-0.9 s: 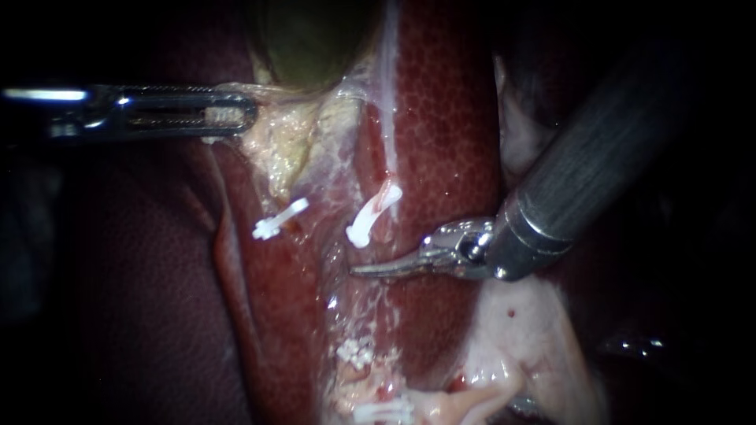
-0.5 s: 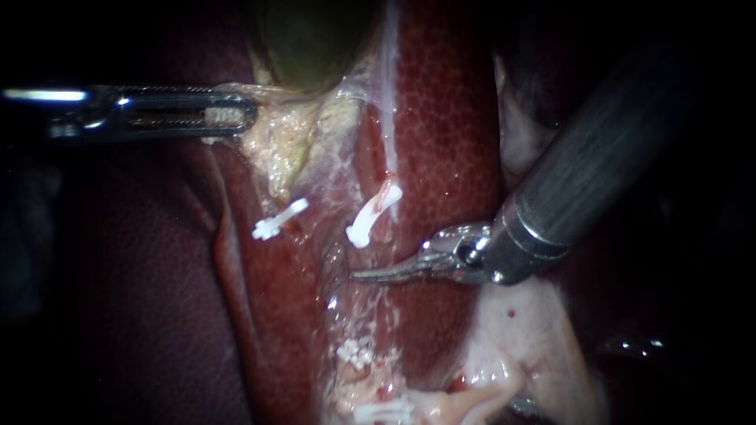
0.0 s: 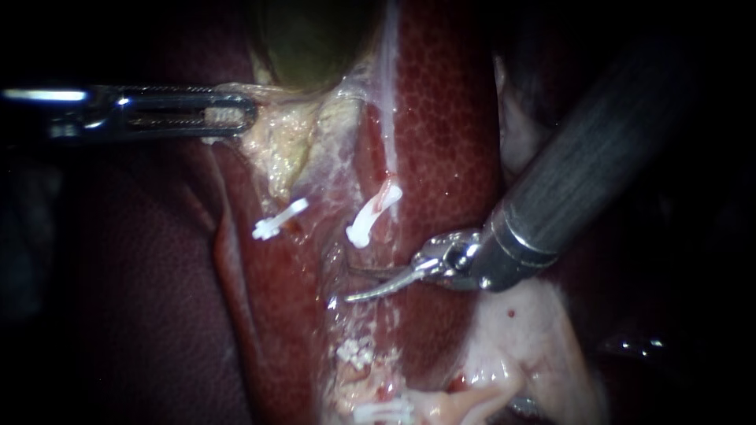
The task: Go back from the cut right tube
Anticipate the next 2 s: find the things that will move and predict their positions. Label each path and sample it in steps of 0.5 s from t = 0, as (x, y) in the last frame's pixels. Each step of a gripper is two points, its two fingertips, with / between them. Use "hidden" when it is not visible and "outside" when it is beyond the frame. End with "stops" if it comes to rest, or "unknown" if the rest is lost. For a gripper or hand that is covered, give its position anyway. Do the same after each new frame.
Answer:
green gallbladder with clipped duct: (304, 92) (304, 92) (304, 92) (306, 95) (320, 108)
left gripper: (257, 110)/(255, 119) (257, 110)/(255, 119) (257, 110)/(255, 119) (264, 112)/(262, 122) (309, 153)/(307, 163)
right gripper: (348, 266)/(346, 300) (386, 281)/(393, 326) (436, 242)/(443, 295) (443, 231)/(451, 289) (442, 230)/(450, 289)

